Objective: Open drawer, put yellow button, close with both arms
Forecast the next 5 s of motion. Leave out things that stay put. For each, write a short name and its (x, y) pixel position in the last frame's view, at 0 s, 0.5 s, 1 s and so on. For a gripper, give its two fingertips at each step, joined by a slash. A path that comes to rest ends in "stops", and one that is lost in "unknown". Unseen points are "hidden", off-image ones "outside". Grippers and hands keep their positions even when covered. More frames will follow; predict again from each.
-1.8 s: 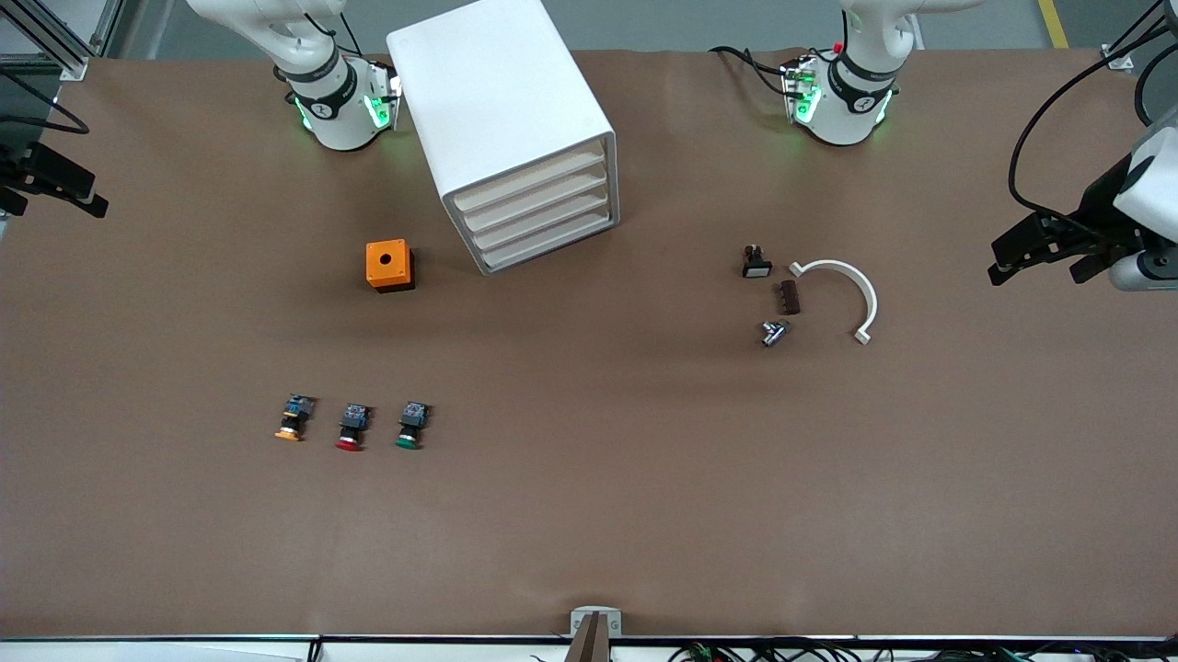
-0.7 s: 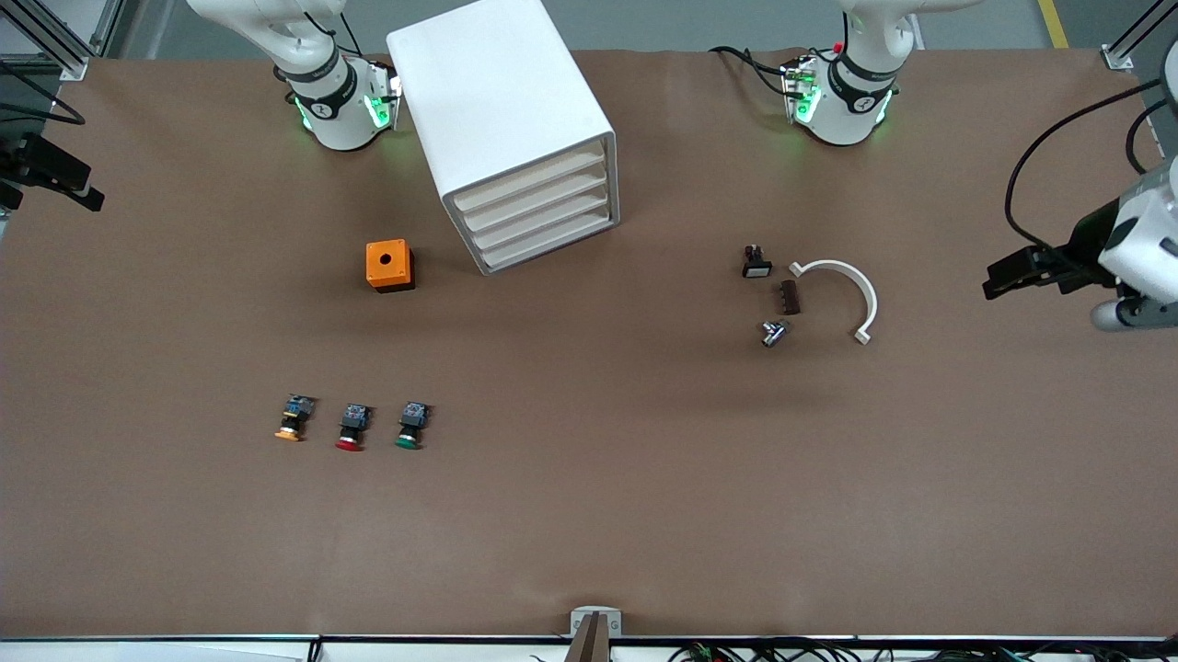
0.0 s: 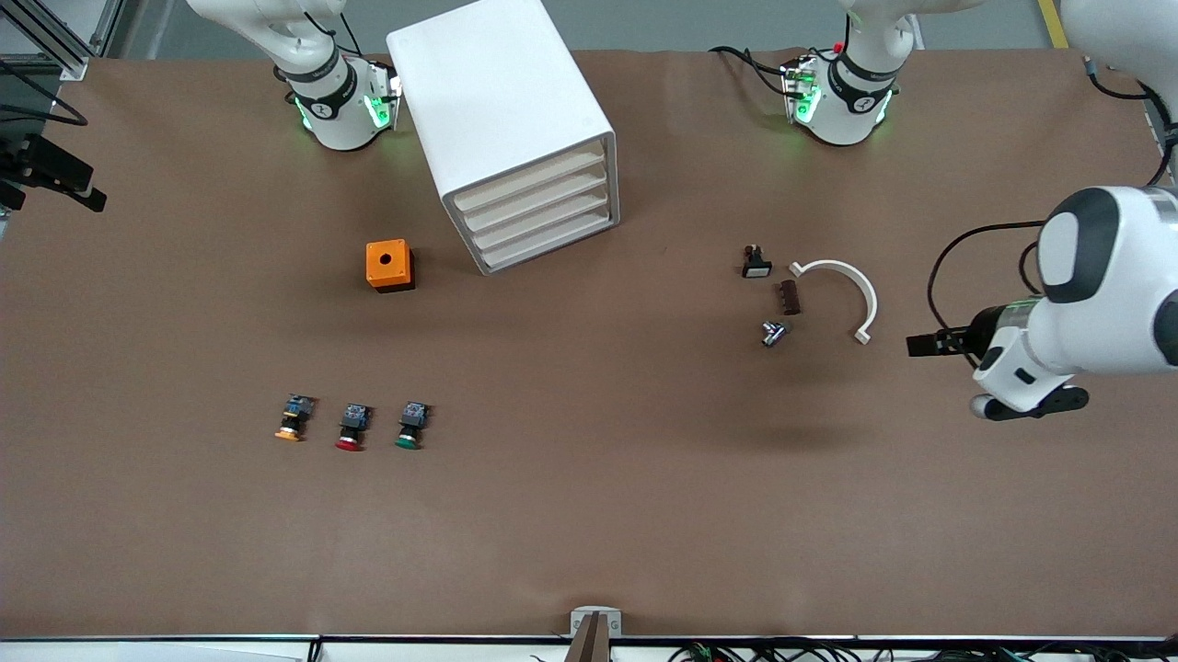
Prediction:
robot's left gripper: (909, 345)/(967, 336) (814, 343)/(868, 323) (756, 326)/(803, 295) (701, 310)/(732, 264) (657, 286)/(669, 235) (610, 250)/(611, 205) (574, 209)/(573, 184) (566, 196)/(565, 172) (565, 181)/(564, 162) (559, 165)/(558, 152) (558, 161)/(558, 152)
robot's right gripper: (25, 204)/(101, 205) (26, 204)/(102, 205) (26, 204)/(102, 205) (26, 204)/(102, 205) (22, 204)/(98, 206) (94, 267)/(160, 269) (149, 343)/(209, 350) (231, 391)/(282, 401) (253, 405)/(300, 416) (266, 406)/(310, 418) (283, 408)/(307, 414)

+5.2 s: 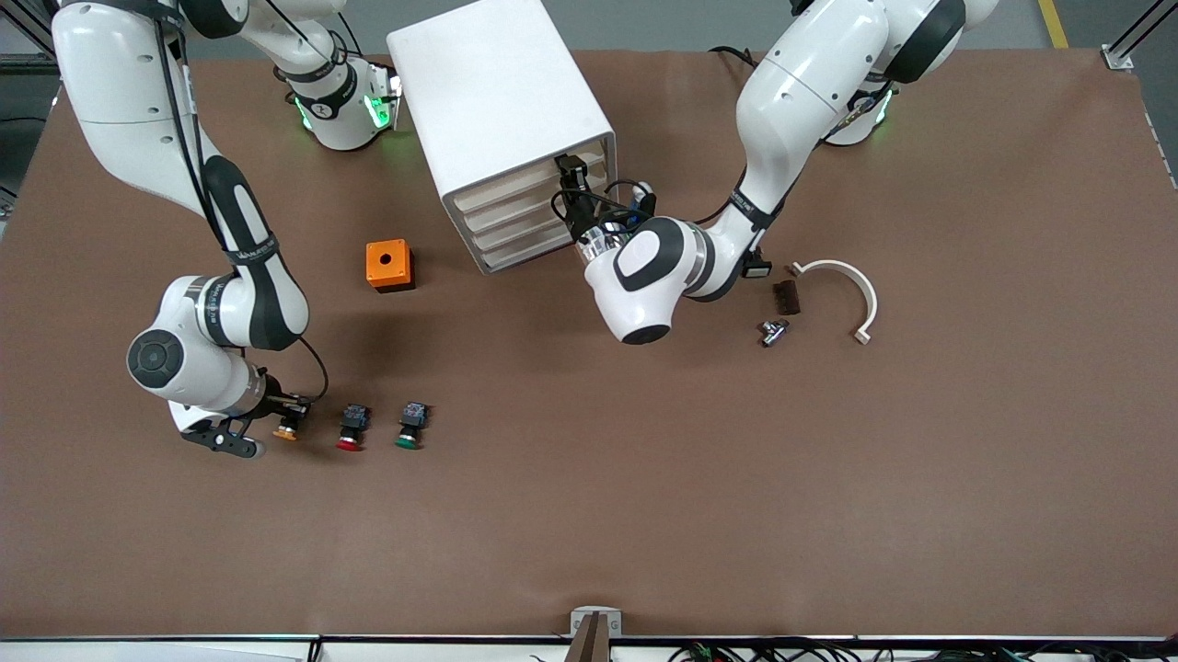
yellow push button: (291, 417) (284, 403) (317, 351) (434, 297) (503, 259) (557, 224) (577, 202) (578, 202) (578, 202) (578, 202) hidden
white cabinet drawer: (504, 123) (508, 130) (531, 179) (539, 194) stops
robot's left gripper: (557, 158)/(557, 153) (560, 162)/(560, 157) (583, 201)/(583, 196) (594, 219)/(594, 214) (602, 239)/(602, 217) (600, 276)/(619, 230) (607, 307)/(638, 260) (623, 335)/(662, 295) (626, 350)/(672, 317) (606, 342)/(657, 314) (567, 314)/(618, 290)
robot's right gripper: (289, 408)/(304, 413) (282, 391)/(299, 396) (316, 335)/(334, 343) (439, 279)/(455, 291) (524, 242)/(539, 255) (564, 206)/(577, 221) (583, 184)/(594, 199) (577, 181)/(598, 205) (501, 206)/(554, 234) (289, 268)/(360, 268) (126, 279)/(196, 280)

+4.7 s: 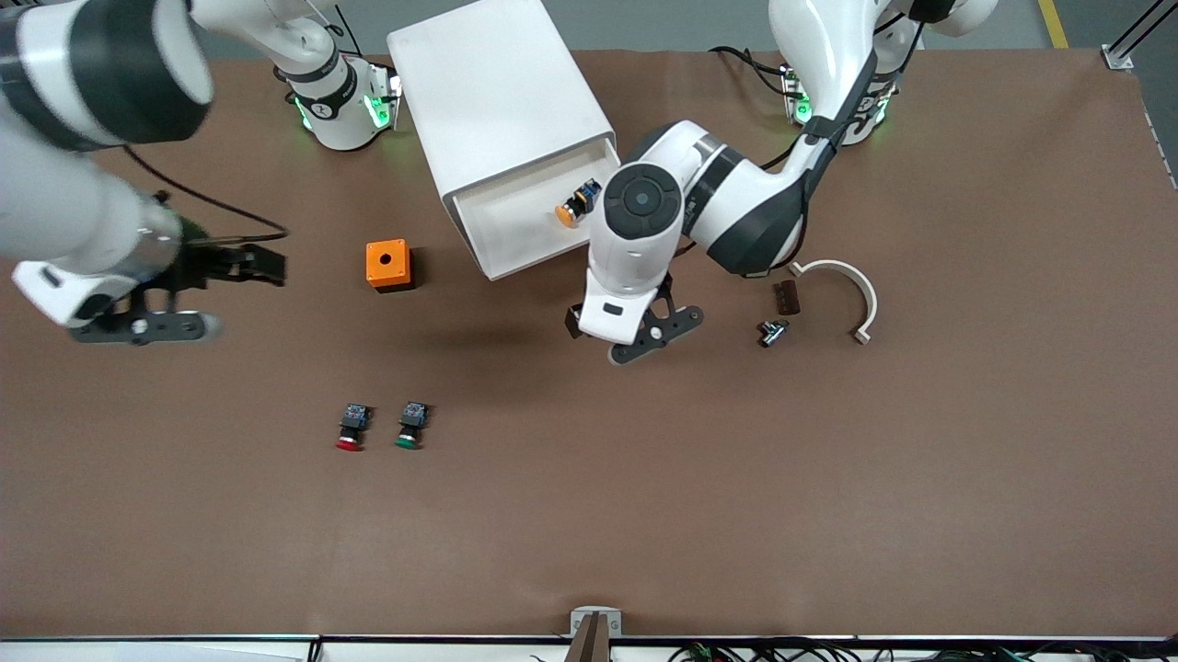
white cabinet drawer: (541, 199) (541, 199) (525, 165) (512, 139) (506, 127) stops
robot's left gripper: (588, 330)/(639, 304) (558, 301)/(609, 280) (532, 267)/(583, 248) (510, 234)/(559, 214) (503, 218)/(550, 195) (502, 213)/(547, 188) (515, 239)/(562, 212) (646, 260)/(707, 235) (851, 258)/(922, 242) (971, 256)/(1044, 246) (969, 276)/(1037, 270)
robot's right gripper: (208, 280)/(279, 276) (95, 276)/(165, 280) (65, 274)/(137, 279) (40, 268)/(113, 274) (11, 241)/(86, 248) (3, 236)/(81, 240) (22, 215)/(96, 216) stops

